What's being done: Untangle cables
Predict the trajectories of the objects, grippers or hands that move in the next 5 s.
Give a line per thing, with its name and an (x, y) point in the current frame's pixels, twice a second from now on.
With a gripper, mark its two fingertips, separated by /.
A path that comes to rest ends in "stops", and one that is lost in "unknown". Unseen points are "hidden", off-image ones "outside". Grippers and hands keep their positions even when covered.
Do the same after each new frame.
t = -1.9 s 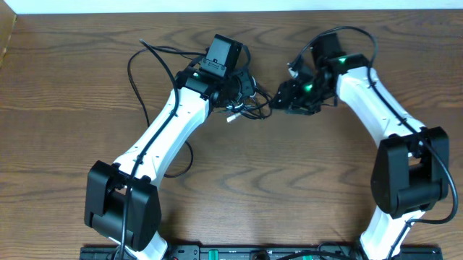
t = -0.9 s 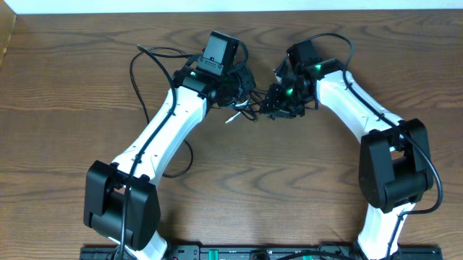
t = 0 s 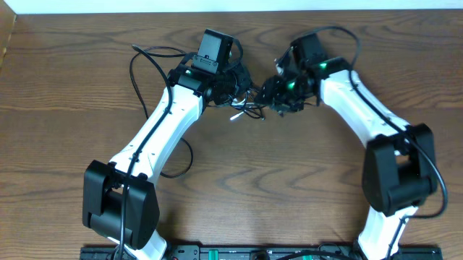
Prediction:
white cable: (237, 100) (242, 100) (249, 87) (171, 68) (187, 68) (239, 82) (236, 79) (235, 71) (245, 66) (259, 65) (261, 72)
long thin black cable: (174, 102) (176, 100) (187, 120) (158, 119) (164, 117) (187, 121) (183, 121) (181, 121) (175, 114) (179, 119) (179, 120)
coiled black cable: (250, 103) (253, 108) (262, 107) (217, 119) (221, 119) (255, 119) (257, 116) (262, 110) (275, 88) (310, 91) (313, 94)
robot's left gripper: (247, 82)/(248, 81) (253, 78)/(254, 78) (230, 57)/(230, 56) (165, 39)/(165, 38) (186, 44)/(186, 43) (238, 55)/(239, 55) (236, 52)/(236, 51) (235, 51)/(236, 51) (207, 54)/(208, 53) (171, 55)/(171, 55) (173, 63)/(173, 63)
robot's right gripper: (255, 102)/(268, 107) (265, 121)/(265, 121) (285, 120)/(285, 120) (309, 117)/(309, 117) (295, 102)/(304, 104) (276, 70)/(291, 68) (245, 93)/(258, 83) (236, 96)/(236, 95) (288, 81)/(288, 81) (335, 85)/(335, 85) (316, 91)/(325, 92)

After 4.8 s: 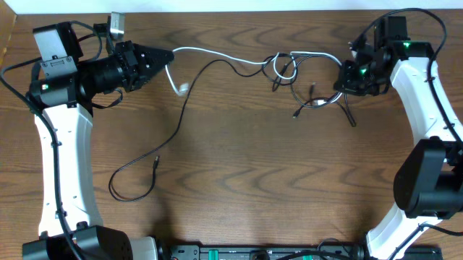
white cable: (261, 66) (262, 82) (266, 91) (273, 87) (276, 86) (276, 86) (279, 84) (280, 83) (279, 87) (277, 94) (275, 100)
coiled black cable: (314, 88) (312, 103) (313, 112) (315, 111) (315, 111) (315, 111) (314, 110) (313, 109) (310, 112) (306, 117) (302, 121)
robot's left gripper: (171, 55)/(171, 55) (183, 79)/(187, 77) (180, 89)/(197, 81) (207, 97)/(225, 92) (235, 110)/(250, 107) (248, 102)/(263, 99) (250, 91)/(264, 88) (252, 86)/(267, 84) (257, 76)/(271, 74) (258, 87)/(259, 87) (264, 77)/(265, 77)
robot's right gripper: (334, 87)/(335, 88) (303, 96)/(316, 97) (299, 93)/(312, 92) (302, 73)/(318, 73) (305, 73)/(323, 74) (305, 76)/(324, 76) (305, 76)/(324, 77) (304, 77)/(324, 77) (304, 77)/(324, 78) (303, 77)/(323, 78) (282, 81)/(298, 78)

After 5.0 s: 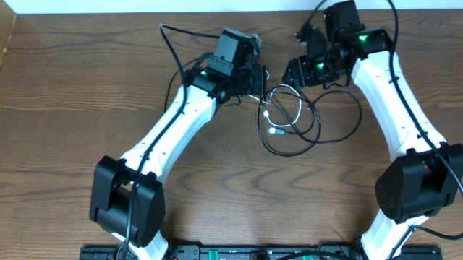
white cable: (275, 100) (273, 101) (271, 101) (267, 101) (265, 103) (284, 89) (289, 77) (235, 88) (224, 91) (220, 94) (222, 100)
long thin black cable: (179, 120) (181, 121) (182, 121) (182, 121) (181, 121) (190, 120) (193, 122) (171, 131) (167, 131) stops
coiled black cable: (302, 121) (301, 121) (300, 121) (293, 123) (288, 127) (294, 112) (296, 102) (275, 117) (263, 118) (251, 122) (251, 124)
robot's left gripper: (264, 77)/(265, 77) (257, 70)/(258, 70) (263, 67)/(263, 66) (256, 62)/(257, 62) (255, 62)/(256, 61) (241, 59)/(242, 59) (216, 81)/(217, 81) (191, 90)/(192, 90) (193, 73)/(194, 72) (202, 73)/(203, 72) (208, 74)/(209, 74)
robot's right gripper: (282, 81)/(298, 78) (268, 87)/(280, 82) (256, 89)/(264, 85) (248, 101)/(252, 98) (247, 109)/(247, 109) (265, 87)/(265, 87) (350, 41)/(350, 41) (370, 51)/(371, 51) (295, 66)/(310, 65) (253, 71)/(272, 65) (243, 89)/(258, 87)

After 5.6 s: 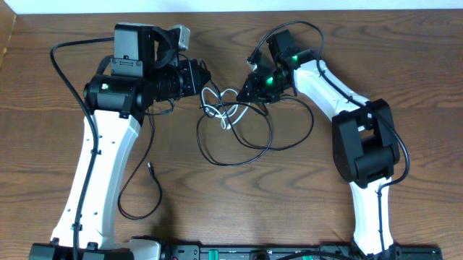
white cable: (224, 106) (251, 100) (278, 94) (295, 96) (301, 95) (283, 107) (269, 102) (267, 100) (268, 105) (272, 107) (278, 106)
long thin black cable: (165, 131) (172, 129) (178, 126) (179, 126) (179, 127) (168, 130) (166, 134) (170, 133) (171, 132) (173, 132) (176, 131)
coiled black cable: (250, 127) (264, 122) (278, 117) (283, 118) (284, 119) (267, 122) (261, 123) (264, 123) (265, 123) (268, 123) (274, 123)
robot's left gripper: (208, 74)/(209, 74) (208, 74)/(209, 74) (207, 74)/(208, 74) (199, 79)/(200, 79) (183, 81)/(184, 81) (186, 80)/(188, 80) (211, 65)/(212, 66) (230, 60)/(230, 60) (231, 60)/(231, 61) (231, 60)/(231, 61) (228, 63)/(229, 64)
robot's right gripper: (239, 99)/(241, 99) (296, 78)/(296, 78) (345, 84)/(345, 84) (365, 90)/(365, 90) (389, 99)/(389, 99) (363, 88)/(366, 89) (330, 65)/(351, 69) (273, 70)/(290, 68) (253, 81)/(270, 85) (243, 92)/(252, 94) (262, 90)/(262, 90)

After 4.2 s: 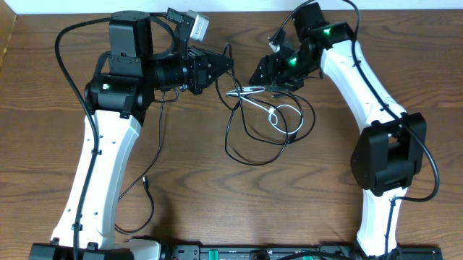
white cable: (268, 108) (274, 106) (281, 105) (298, 110) (294, 107) (301, 107) (320, 110) (289, 112) (273, 120) (276, 127) (276, 128)
long thin black cable: (171, 132) (174, 131) (177, 130) (180, 129) (176, 130) (172, 130) (171, 131) (163, 137) stops
coiled black cable: (265, 123) (271, 123) (277, 123) (279, 124) (268, 128) (257, 129) (256, 130) (247, 133) (243, 135) stops
robot's left gripper: (231, 60)/(231, 61) (231, 60)/(231, 61) (215, 72)/(216, 72) (189, 76)/(191, 76) (169, 80)/(171, 80) (158, 80)/(160, 80) (157, 79)/(159, 79) (158, 79)/(160, 79) (189, 75)/(190, 75) (199, 75)/(200, 76) (199, 75)/(201, 76)
robot's right gripper: (250, 83)/(266, 88) (246, 93)/(247, 93) (287, 90)/(287, 90) (360, 92)/(360, 92) (379, 94)/(379, 94) (399, 103)/(399, 103) (440, 115)/(440, 115) (404, 99)/(420, 107) (339, 52)/(366, 54) (251, 57)/(273, 46) (229, 94)/(239, 85)

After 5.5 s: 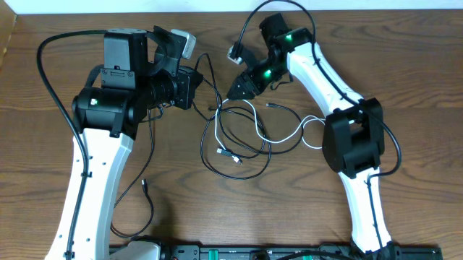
white cable: (276, 129) (275, 129) (274, 130) (295, 112) (322, 96) (378, 86) (427, 70) (448, 73) (461, 74) stops
long thin black cable: (162, 140) (162, 140) (162, 140) (178, 130) (188, 124) (174, 134) (166, 149) stops
coiled black cable: (244, 136) (244, 136) (245, 138) (257, 108) (264, 88) (255, 106) (246, 108) stops
robot's left gripper: (200, 75)/(201, 76) (200, 75)/(201, 76) (200, 75)/(201, 76) (199, 76)/(200, 76) (184, 73)/(185, 73) (177, 73)/(180, 73) (161, 74)/(196, 77) stops
robot's right gripper: (229, 97)/(235, 91) (231, 100)/(233, 98) (231, 106)/(235, 103) (248, 92)/(248, 92) (341, 39)/(341, 39) (427, 34)/(427, 34) outside outside outside outside outside

